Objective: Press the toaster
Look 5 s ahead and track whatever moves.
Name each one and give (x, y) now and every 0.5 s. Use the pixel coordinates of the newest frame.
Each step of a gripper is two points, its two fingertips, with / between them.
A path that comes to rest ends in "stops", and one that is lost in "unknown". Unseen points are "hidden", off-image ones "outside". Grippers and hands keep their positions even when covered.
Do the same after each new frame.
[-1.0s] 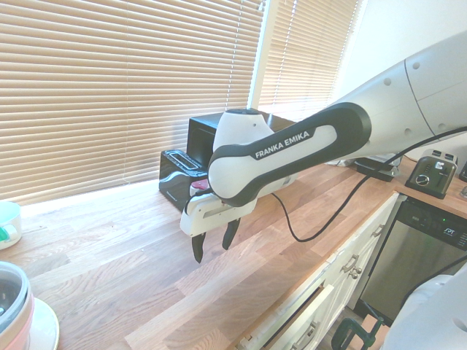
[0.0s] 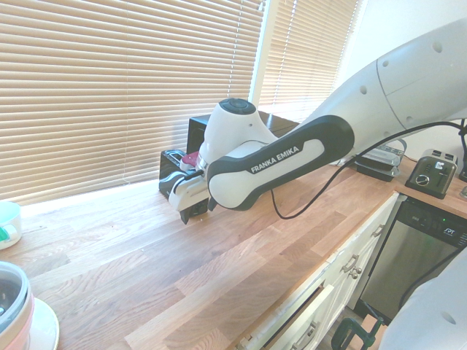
robot gripper: (185, 224)/(210, 211) (185, 190)/(209, 181) (188, 178)/(213, 173) (189, 175)/(214, 171) (189, 172)/(214, 169) (192, 172)/(213, 169) (196, 172)/(212, 169) (199, 171)/(209, 169) (203, 170)/(207, 169) (204, 174)/(207, 173) (203, 179)/(206, 178)

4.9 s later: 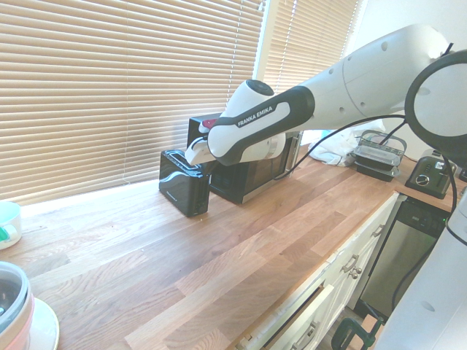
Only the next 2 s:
black toaster lever: (203, 184) (203, 186) (202, 195) stops
robot gripper: (204, 177)/(207, 176) (202, 183)/(205, 182) (200, 193)/(202, 192) stops

